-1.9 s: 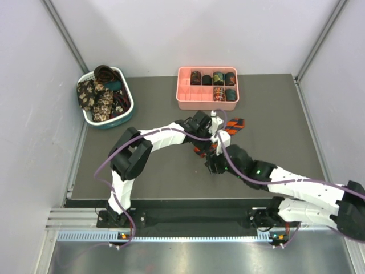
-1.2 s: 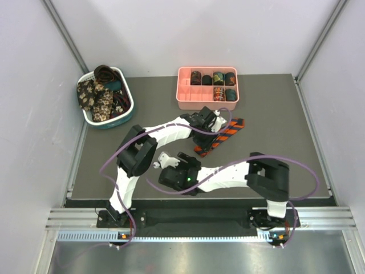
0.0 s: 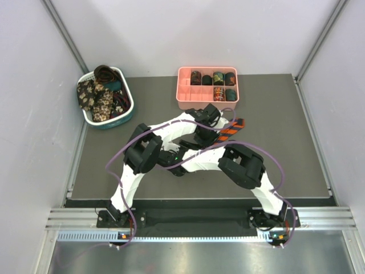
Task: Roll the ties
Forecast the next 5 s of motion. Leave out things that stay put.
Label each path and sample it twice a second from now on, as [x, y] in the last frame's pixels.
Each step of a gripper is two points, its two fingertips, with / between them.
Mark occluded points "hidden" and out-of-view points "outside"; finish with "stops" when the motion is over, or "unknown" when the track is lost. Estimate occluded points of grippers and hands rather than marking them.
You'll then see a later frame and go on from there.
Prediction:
orange and navy striped tie: [220, 136] [220, 136] [220, 136] [220, 135] [215, 137] [210, 140] [201, 145] stops
robot's left gripper: [203, 148]/[207, 153] [203, 149]/[207, 153] [198, 143]/[208, 152] [177, 113]/[195, 119] [147, 125]/[164, 119] [149, 132]/[166, 126] [155, 135]/[172, 133] [167, 145]/[184, 149] [177, 148]/[191, 158] [183, 150]/[195, 160] [188, 151]/[194, 157]
robot's right gripper: [198, 154]/[201, 145] [201, 152]/[203, 149] [201, 152]/[203, 149] [201, 153]/[204, 149] [199, 154]/[202, 150] [193, 153]/[196, 150] [183, 158]/[186, 156] [186, 155]/[188, 154] [188, 152]/[189, 152] stops

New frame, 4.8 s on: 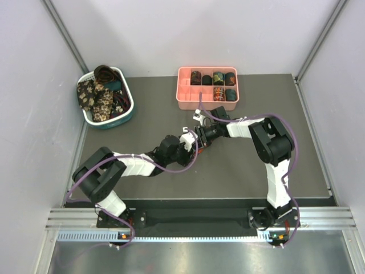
robot's right gripper: [188, 152]/[190, 152] [189, 153]/[192, 152] [190, 152]/[193, 151] [190, 152]/[192, 152] [190, 152]/[192, 152] [189, 152]/[192, 152] [194, 147]/[199, 147] [212, 144]/[219, 144] [197, 164]/[207, 158] [176, 173]/[182, 163] [183, 163]/[188, 153]

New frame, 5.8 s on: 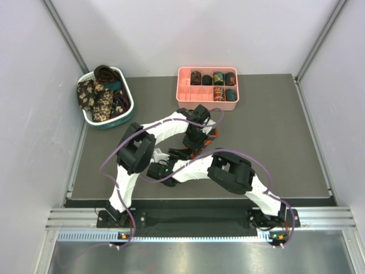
orange and navy striped tie: [202, 144] [202, 143] [201, 142] [199, 142] stops
robot's left gripper: [191, 152]/[196, 156] [190, 151]/[198, 157] [185, 140]/[200, 148] [155, 120]/[174, 120] [142, 132]/[159, 126] [156, 141]/[172, 139] [170, 143]/[184, 152] [183, 135]/[194, 148] [185, 140]/[195, 152] [188, 144]/[194, 152] [186, 141]/[195, 153]
robot's right gripper: [190, 157]/[192, 149] [191, 155]/[193, 150] [191, 155]/[193, 151] [191, 155]/[194, 150] [190, 153]/[194, 148] [187, 150]/[190, 146] [187, 147]/[190, 145] [189, 145]/[191, 144] [191, 144]/[192, 144] stops

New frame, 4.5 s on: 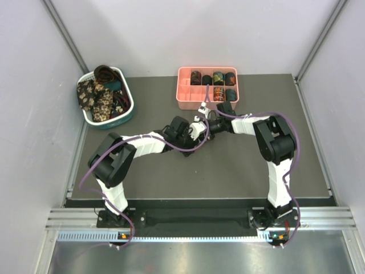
robot's left gripper: [188, 144]/[194, 152] [186, 141]/[196, 153] [189, 137]/[200, 150] [184, 137]/[197, 148] [186, 138]/[199, 148] [191, 141]/[198, 148] stops
robot's right gripper: [191, 144]/[193, 144] [192, 144]/[194, 144] [193, 143]/[195, 143] [193, 143]/[195, 143] [194, 142]/[196, 142] [194, 142]/[197, 141] [194, 141]/[198, 141] [195, 142]/[199, 142] [194, 142]/[197, 142] [194, 141]/[197, 141] [198, 139]/[201, 140]

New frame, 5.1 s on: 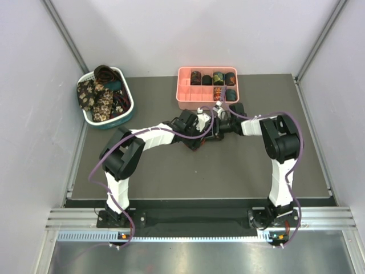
orange and navy striped tie: [198, 140] [197, 140] [196, 142] [195, 145] stops
robot's left gripper: [191, 141]/[198, 147] [191, 141]/[198, 147] [190, 142]/[197, 148] [187, 148]/[194, 154] [185, 152]/[192, 158] [185, 152]/[192, 158] [184, 152]/[192, 159] [181, 152]/[191, 161] [186, 144]/[198, 155] [191, 145]/[197, 151] [191, 146]/[197, 152]
robot's right gripper: [199, 138]/[203, 140] [215, 131]/[222, 132] [196, 164]/[206, 156] [184, 166]/[190, 155] [182, 158]/[186, 146] [187, 159]/[189, 147] [190, 155]/[191, 149] [190, 155]/[191, 149] [190, 155]/[191, 149] [190, 155]/[191, 149] [190, 156]/[191, 146]

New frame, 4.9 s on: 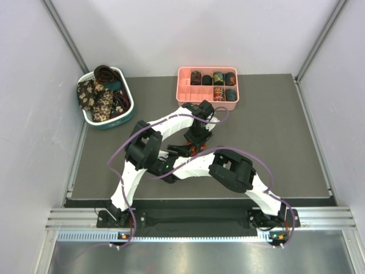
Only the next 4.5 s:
orange and navy striped tie: [196, 148] [196, 148] [196, 148] [195, 145] [206, 130] [225, 108] [229, 97] [232, 97] [218, 111] [214, 115]
pink compartment tray: [208, 88] [208, 88] [208, 88] [208, 88] [208, 88] [208, 88] [207, 92] [206, 102] [205, 112] [206, 113]
robot's left gripper: [191, 146]/[197, 152] [191, 147]/[197, 153] [191, 146]/[201, 155] [176, 103]/[192, 108] [159, 95]/[171, 89] [170, 90]/[181, 85] [178, 96]/[179, 96] [175, 108]/[176, 108] [174, 123]/[174, 122] [168, 126]/[184, 120]
robot's right gripper: [190, 156]/[191, 145] [190, 154]/[191, 149] [191, 154]/[193, 148] [192, 155]/[195, 149] [213, 128]/[219, 126] [231, 106]/[238, 105] [235, 94]/[242, 94] [234, 95]/[241, 94] [218, 111]/[225, 109] [212, 117]/[219, 115]

